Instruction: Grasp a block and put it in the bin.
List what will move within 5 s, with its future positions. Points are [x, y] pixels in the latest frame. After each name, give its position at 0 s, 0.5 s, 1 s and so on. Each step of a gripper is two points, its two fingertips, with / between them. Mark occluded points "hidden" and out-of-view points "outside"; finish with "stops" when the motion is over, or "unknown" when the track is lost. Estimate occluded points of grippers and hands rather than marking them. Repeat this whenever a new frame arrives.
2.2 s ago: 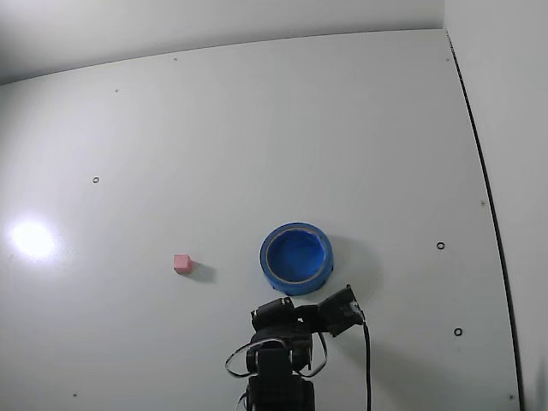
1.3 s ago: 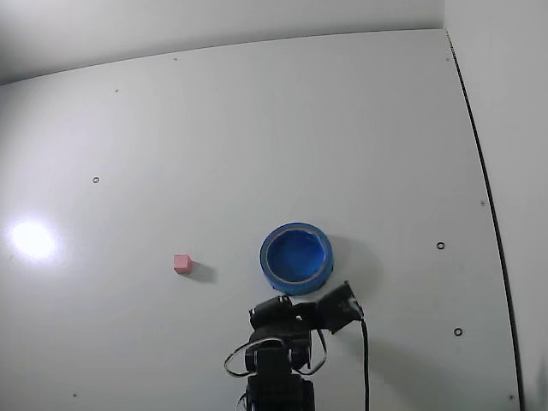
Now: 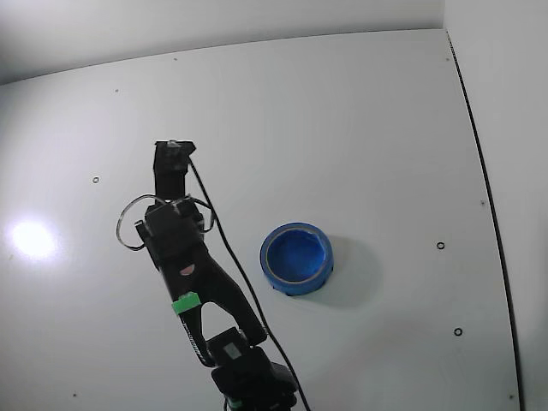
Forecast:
black robot gripper: [170, 247]/[193, 245] [170, 250]/[194, 249] [170, 254]/[194, 253] [170, 259]/[194, 257] [173, 263]/[192, 261] [185, 250]/[201, 253] [208, 220]/[221, 231] [263, 222]/[271, 237] [279, 251]/[289, 267] [280, 243]/[291, 260] [283, 236]/[287, 250]

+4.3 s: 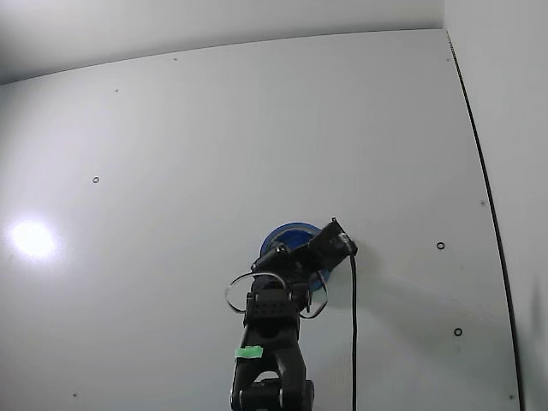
black robot gripper: [279, 246]/[293, 265] [282, 239]/[289, 254] [284, 231]/[285, 243] [283, 261]/[282, 270] [279, 316]/[279, 322] [277, 337]/[278, 342] stops

